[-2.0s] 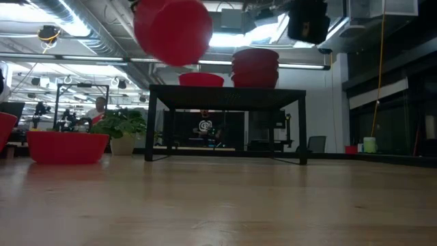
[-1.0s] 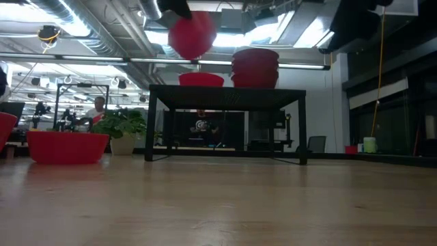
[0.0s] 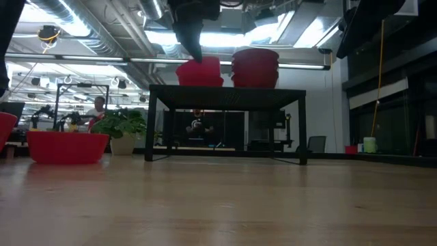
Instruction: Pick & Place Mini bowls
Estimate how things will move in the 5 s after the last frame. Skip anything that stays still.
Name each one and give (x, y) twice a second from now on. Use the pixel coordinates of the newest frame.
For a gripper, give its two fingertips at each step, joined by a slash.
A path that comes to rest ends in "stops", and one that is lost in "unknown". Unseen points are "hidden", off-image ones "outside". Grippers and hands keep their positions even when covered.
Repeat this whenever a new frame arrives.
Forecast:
robot's left gripper: (199, 62)/(199, 62) (201, 62)/(201, 61) (205, 53)/(207, 51) (218, 19)/(220, 15) (219, 17)/(221, 14) (219, 17)/(221, 14) (221, 16)/(223, 14) (224, 13)/(227, 10) stops
robot's right gripper: (338, 52)/(332, 62) (338, 52)/(332, 62) (339, 52)/(332, 63) (338, 43)/(332, 59) (331, 40)/(324, 55) outside/(319, 20) (357, 14)/(335, 34) (356, 39)/(339, 52) (363, 44)/(345, 57) (360, 24)/(343, 37) (343, 65)/(334, 74)

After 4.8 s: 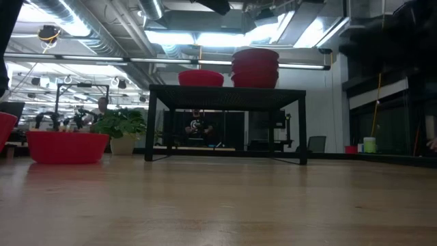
red mini bowl: (68, 148) (68, 148) (68, 148) (68, 148) (68, 148) (68, 148) (68, 148) (68, 148) (67, 148) (65, 148) (64, 138)
robot's left gripper: (224, 14)/(227, 11) (211, 23)/(214, 20) (177, 23)/(179, 14) (165, 6)/outside (161, 11)/(165, 1) (100, 65)/(101, 64) (94, 101)/(92, 104) (78, 111)/(76, 114) (66, 135)/(62, 140) (71, 146)/(69, 148) (75, 138)/(75, 138)
robot's right gripper: (346, 44)/(336, 54) (345, 63)/(334, 72) (349, 64)/(336, 73) (347, 65)/(335, 74) (347, 65)/(335, 74) (346, 68)/(334, 77) (344, 79)/(333, 88) (344, 83)/(333, 92) stops

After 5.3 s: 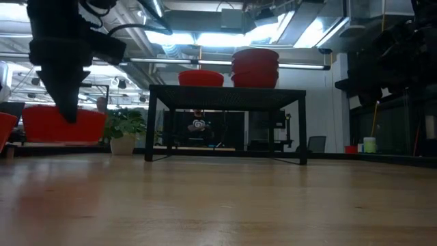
red mini bowl: (64, 124) (76, 90) (94, 65) (115, 44) (146, 36) (173, 32) (190, 33) (204, 38) (204, 56) (203, 61) (200, 66)
robot's left gripper: (75, 124)/(75, 124) (89, 90)/(89, 90) (106, 57)/(106, 57) (128, 41)/(128, 41) (156, 34)/(156, 34) (181, 25)/(181, 25) (200, 29)/(200, 29) (206, 28)/(206, 28) (206, 49)/(206, 49) (203, 55)/(203, 55) (202, 58)/(202, 57)
robot's right gripper: (344, 82)/(333, 92) (344, 82)/(333, 92) (344, 83)/(333, 92) (344, 83)/(333, 92) (344, 83)/(333, 92) (344, 83)/(333, 92) (344, 83)/(333, 92) (343, 91)/(332, 99) (345, 96)/(334, 105) stops

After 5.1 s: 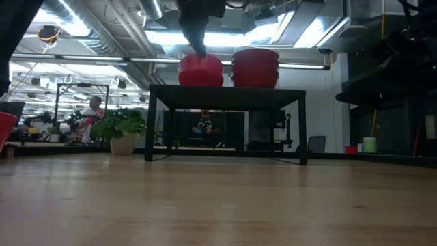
red mini bowl: (200, 67) (200, 68) (201, 70) (201, 70) (201, 70) (201, 75) stops
robot's left gripper: (202, 58)/(202, 57) (203, 57)/(203, 55) (204, 55)/(204, 55) (206, 59)/(206, 59) (209, 50)/(209, 50) (209, 64)/(209, 64) (196, 41)/(196, 41) (183, 29)/(183, 29) (184, 0)/(184, 0) outside outside
robot's right gripper: (345, 96)/(334, 105) (345, 96)/(334, 105) (345, 96)/(334, 105) (345, 96)/(334, 105) (345, 96)/(334, 105) (345, 97)/(334, 105) (349, 92)/(335, 101) (351, 82)/(336, 90) (350, 83)/(335, 91) (347, 86)/(334, 92) (346, 87)/(333, 93)

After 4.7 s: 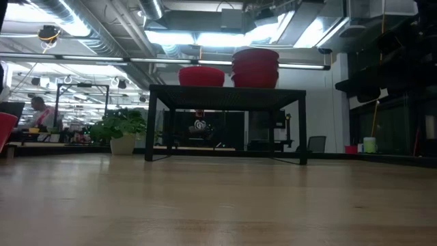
robot's left gripper: outside outside outside outside outside outside outside outside outside outside (38, 53)/(38, 53)

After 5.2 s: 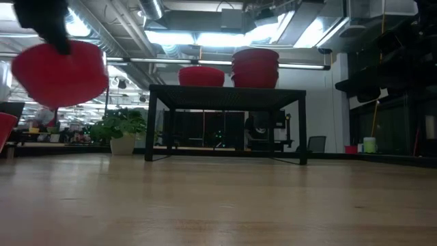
red mini bowl: (60, 73) (89, 71) (117, 69) (143, 60) (170, 48) (196, 46) (203, 51) (200, 61) (199, 67) stops
robot's left gripper: (67, 57)/(67, 56) (106, 64)/(106, 64) (131, 68)/(131, 68) (152, 51)/(152, 51) (169, 41)/(169, 41) (191, 45)/(191, 45) (195, 48)/(195, 48) (190, 59)/(190, 59) (189, 60)/(187, 60) (195, 57)/(191, 58) (195, 55)/(193, 54)

